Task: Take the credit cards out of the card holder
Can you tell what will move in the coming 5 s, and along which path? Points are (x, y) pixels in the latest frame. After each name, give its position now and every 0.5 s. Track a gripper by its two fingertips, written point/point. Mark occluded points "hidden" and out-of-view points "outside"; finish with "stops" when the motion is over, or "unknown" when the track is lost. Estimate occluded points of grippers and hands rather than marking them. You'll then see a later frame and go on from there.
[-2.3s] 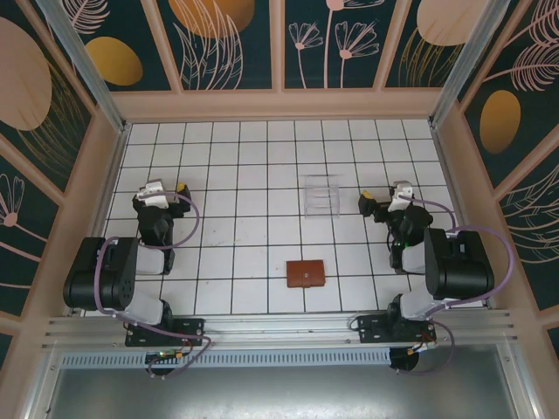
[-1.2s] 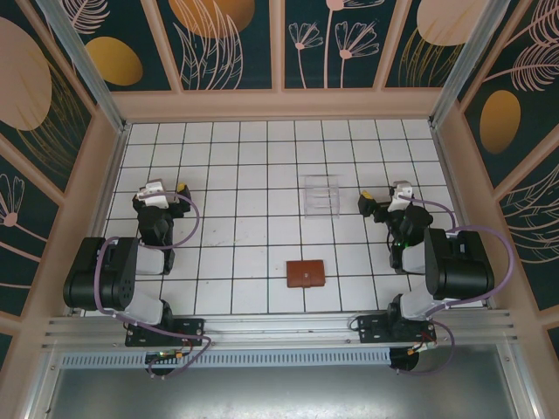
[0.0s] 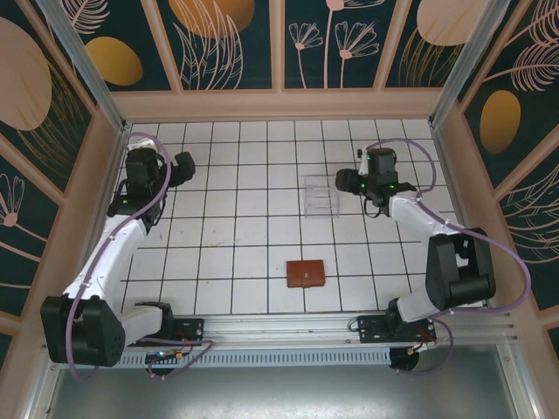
clear plastic tray: (321, 196) (321, 196) (321, 196) (302, 192) (289, 192) stops
robot's left gripper: (152, 162)/(182, 150) (152, 178)/(184, 170) (147, 174)/(179, 164) (147, 175)/(179, 164) (147, 175)/(179, 164) (150, 175)/(181, 166) (198, 183)/(225, 180) (208, 180)/(234, 177) (208, 177)/(235, 174) (208, 178)/(235, 176) (223, 192)/(248, 191)
robot's right gripper: (340, 177)/(356, 178) (333, 191)/(342, 191) (334, 189)/(338, 190) (319, 187)/(321, 187) (302, 186)/(303, 186) (300, 184)/(308, 184) (300, 195)/(312, 196) (293, 270)/(307, 271) (290, 290)/(311, 292) (294, 268)/(316, 274) (282, 248)/(302, 251)

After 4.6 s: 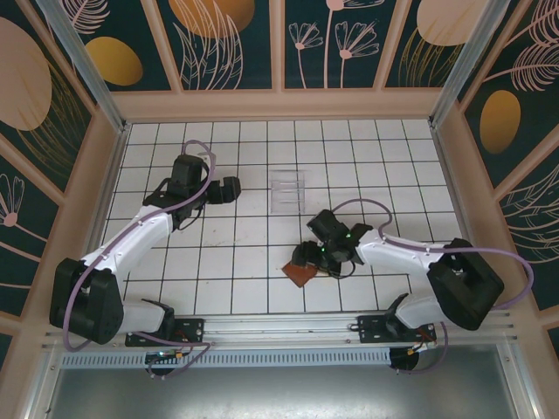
brown leather card holder: (304, 265) (299, 264) (294, 262) (291, 261) (291, 261) (291, 261) (285, 263) (279, 264) (271, 262) (266, 260) (267, 260)
robot's left gripper: (209, 179)/(236, 177) (227, 198)/(251, 198) (251, 230)/(267, 228) (239, 228)/(256, 225) (231, 226)/(248, 223) (230, 226)/(248, 223) (230, 226)/(248, 223) (236, 228)/(253, 226) (238, 229)/(255, 227) (227, 224)/(245, 221) (226, 225)/(244, 222)
robot's right gripper: (295, 264)/(316, 269) (280, 243)/(300, 245) (291, 255)/(300, 240) (298, 260)/(298, 246) (294, 256)/(292, 243) (296, 261)/(294, 250) (293, 261)/(292, 256) (279, 262)/(279, 260) (268, 253)/(271, 243) (267, 237)/(281, 232) (264, 257)/(282, 253)

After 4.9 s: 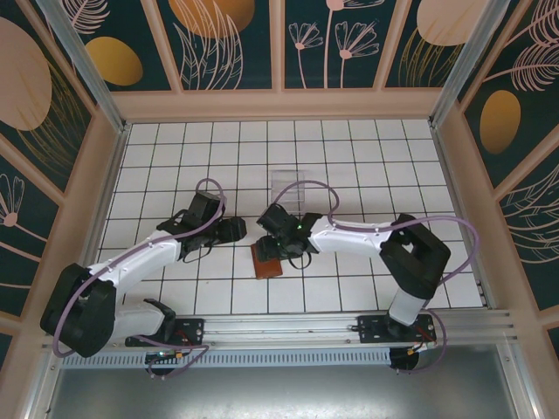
brown leather card holder: (266, 260) (269, 259) (270, 258) (272, 257) (275, 255) stops
robot's left gripper: (226, 225)/(244, 221) (226, 225)/(244, 222) (228, 227)/(246, 223) (243, 227)/(259, 224) (255, 231)/(271, 228) (258, 236)/(275, 233) (256, 241)/(269, 239) (263, 239)/(280, 236) (261, 243)/(276, 241) (258, 244)/(273, 241) (256, 246)/(264, 245)
robot's right gripper: (261, 255)/(279, 251) (270, 255)/(283, 253) (273, 251)/(282, 250) (287, 246)/(287, 246) (284, 240)/(284, 240) (282, 238)/(282, 239) (283, 239)/(283, 239) (283, 239)/(284, 239) (285, 239)/(285, 239) (287, 238)/(287, 238) (290, 239)/(291, 239)

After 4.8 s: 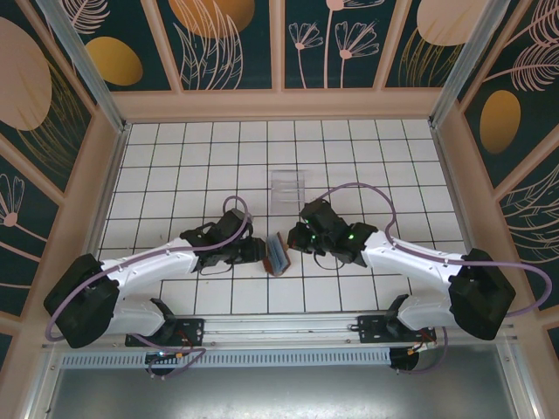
brown leather card holder: (276, 254) (271, 251) (266, 247) (265, 247) (265, 246) (271, 248) (281, 251) (288, 254) stops
robot's left gripper: (256, 246)/(267, 245) (256, 246)/(260, 246) (253, 235)/(256, 235) (239, 232)/(248, 231) (243, 227)/(257, 226) (249, 238)/(262, 238) (261, 244)/(270, 245) (266, 248)/(276, 248) stops
robot's right gripper: (289, 238)/(289, 238) (290, 238)/(291, 238) (281, 234)/(282, 234) (290, 234)/(290, 234) (295, 240)/(296, 240) (301, 244)/(302, 244) (314, 250)/(314, 250) (324, 252)/(326, 252) (307, 231)/(311, 232) (283, 244)/(286, 244) (287, 251)/(292, 252)

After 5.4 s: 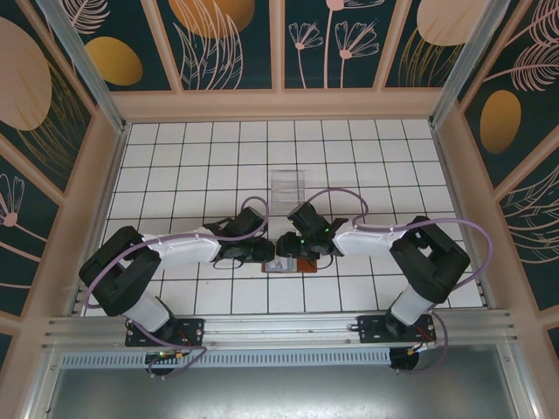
robot's right gripper: (280, 252)/(294, 253) (284, 251)/(299, 252) (297, 251)/(312, 253) (307, 248)/(320, 250) (287, 232)/(292, 233) (280, 243)/(283, 243) (281, 247)/(288, 249) (278, 249)/(285, 251) (280, 249)/(288, 251) (281, 249)/(289, 250) (288, 252)/(297, 254)

